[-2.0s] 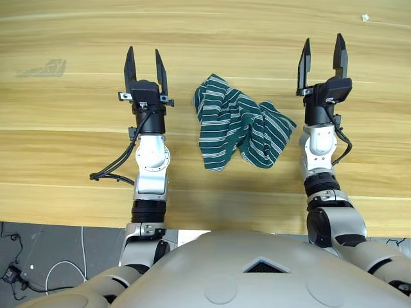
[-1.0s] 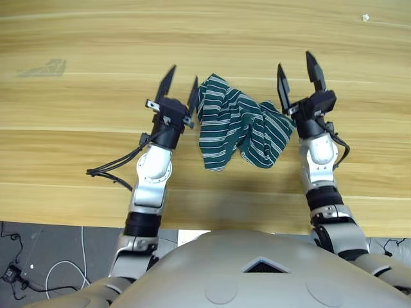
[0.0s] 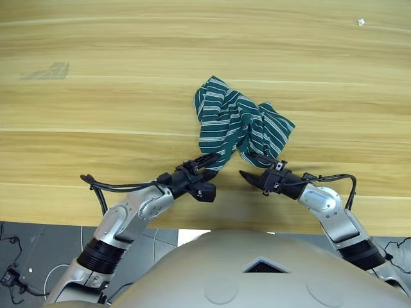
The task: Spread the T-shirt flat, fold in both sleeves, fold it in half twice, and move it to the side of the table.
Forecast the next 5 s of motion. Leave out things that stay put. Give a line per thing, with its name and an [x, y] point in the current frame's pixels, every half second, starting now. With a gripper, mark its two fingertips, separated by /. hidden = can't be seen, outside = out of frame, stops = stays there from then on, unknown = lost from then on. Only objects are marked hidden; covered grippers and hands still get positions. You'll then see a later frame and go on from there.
green striped T-shirt: [240, 124] [240, 123] [241, 122] [241, 120] [241, 119] [247, 93] [254, 61] [252, 48] [245, 48] hidden [237, 19]
left gripper: [220, 155]/[218, 171] [217, 150]/[215, 167] [217, 151]/[215, 157] [217, 150]/[215, 156] [216, 148]/[215, 154] outside outside outside outside outside outside
right gripper: [239, 171]/[250, 154] [245, 163]/[247, 160] [241, 175]/[247, 164] [247, 165]/[251, 157] [253, 156]/[256, 150] outside outside outside outside outside outside

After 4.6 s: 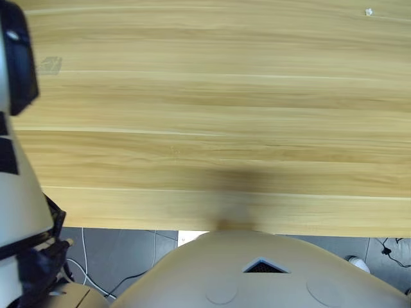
green striped T-shirt: hidden [240, 32] [238, 98] [225, 142] [227, 144] [231, 138] [236, 132] stops
left gripper: outside outside [186, 140]/[184, 145] [185, 205]/[179, 218] [189, 201]/[180, 226] [188, 156]/[180, 181] [187, 111]/[180, 135] [171, 116]/[173, 132] [152, 133]/[164, 138] [134, 150]/[155, 144] [139, 152]/[151, 148]
right gripper: outside outside [298, 108]/[299, 103] [286, 210]/[285, 199] [293, 206]/[289, 184] [290, 147]/[291, 127] [287, 88]/[292, 70] [314, 54]/[326, 42] [348, 27]/[369, 21] [381, 0]/[410, 0] [375, 0]/[408, 0]

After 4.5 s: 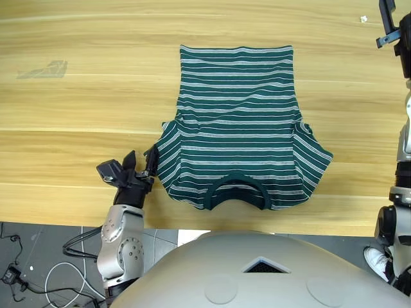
left gripper: [134, 150]/[155, 144] [139, 152]/[151, 148] [144, 153]/[147, 152] [193, 153]/[196, 153] [211, 157]/[219, 161] [165, 127]/[180, 131] [75, 83]/[94, 82] [66, 95]/[83, 92] [86, 104]/[102, 102] [100, 109]/[116, 108] [109, 110]/[124, 109]
right gripper: [381, 0]/[410, 0] [375, 0]/[408, 0] [369, 0]/[406, 0] [364, 0]/[402, 0] [362, 0]/[398, 0] [345, 43]/[372, 38] [326, 131]/[337, 121] [330, 165]/[336, 157] [327, 160]/[330, 155] [316, 150]/[318, 147] [282, 158]/[284, 155]

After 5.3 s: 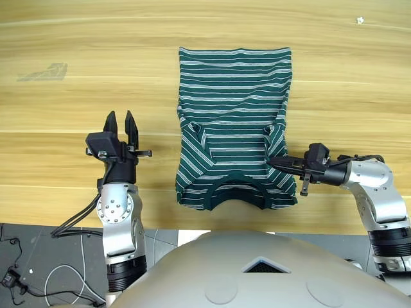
green striped T-shirt: [234, 128] [234, 128] [234, 128] [234, 128] [234, 128] [237, 139] [240, 157] [241, 141] [241, 117] [242, 106] [243, 105]
left gripper: [114, 110]/[128, 110] [128, 112]/[142, 116] [146, 128]/[156, 137] [173, 168]/[171, 177] [182, 183]/[179, 189] [175, 194]/[173, 198] [161, 202]/[160, 207] [169, 159]/[168, 164] [182, 103]/[182, 108] [160, 41]/[171, 58] [131, 13]/[158, 43]
right gripper: [266, 162]/[268, 159] [283, 147]/[291, 132] [298, 144]/[309, 122] [297, 181]/[297, 165] [291, 191]/[288, 182] [301, 196]/[298, 191] [320, 208]/[318, 201] [317, 168]/[316, 162] [308, 116]/[309, 110] [312, 81]/[320, 72] [296, 78]/[310, 57]

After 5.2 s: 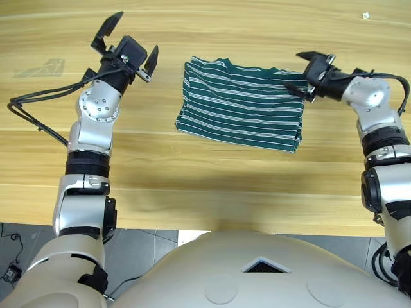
green striped T-shirt: [243, 105] [270, 98] [241, 126] [217, 116] [215, 119] [215, 119] [215, 119] [215, 119] [214, 122] [213, 123] [222, 150]
left gripper: [123, 12]/[157, 45] [125, 23]/[164, 60] [123, 39]/[164, 72] [152, 56]/[187, 87] [163, 63]/[195, 93] [149, 86]/[171, 114] [165, 142]/[163, 162] [186, 147]/[180, 165] [193, 162]/[188, 173] [195, 168]/[191, 174] [193, 188]/[191, 196]
right gripper: [282, 83]/[296, 55] [306, 92]/[321, 56] [283, 153]/[277, 128] [255, 143]/[254, 118] [240, 149]/[238, 124] [253, 129]/[255, 102] [284, 141]/[282, 124] [268, 163]/[264, 149] [264, 162]/[261, 156] [262, 155]/[260, 151] [287, 171]/[286, 165]

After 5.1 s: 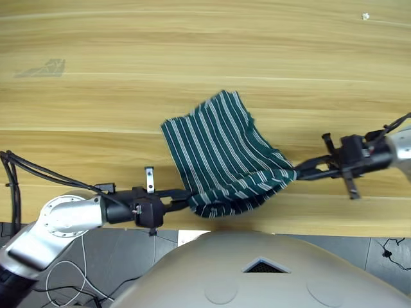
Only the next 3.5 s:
green striped T-shirt: [225, 157] [227, 156] [229, 154] [229, 147] [225, 142] [243, 127] [315, 110] [384, 119]
left gripper: [193, 193]/[191, 201] [191, 167]/[189, 174] [189, 141]/[188, 147] [173, 107]/[181, 115] [132, 68]/[157, 74] [112, 52]/[145, 54] [123, 58]/[154, 61] [127, 64]/[158, 67]
right gripper: [293, 176]/[293, 169] [287, 158]/[286, 152] [280, 140]/[279, 134] [281, 125]/[285, 113] [243, 125]/[249, 100] [225, 112]/[228, 83] [307, 90]/[322, 70] [384, 98]/[410, 87]

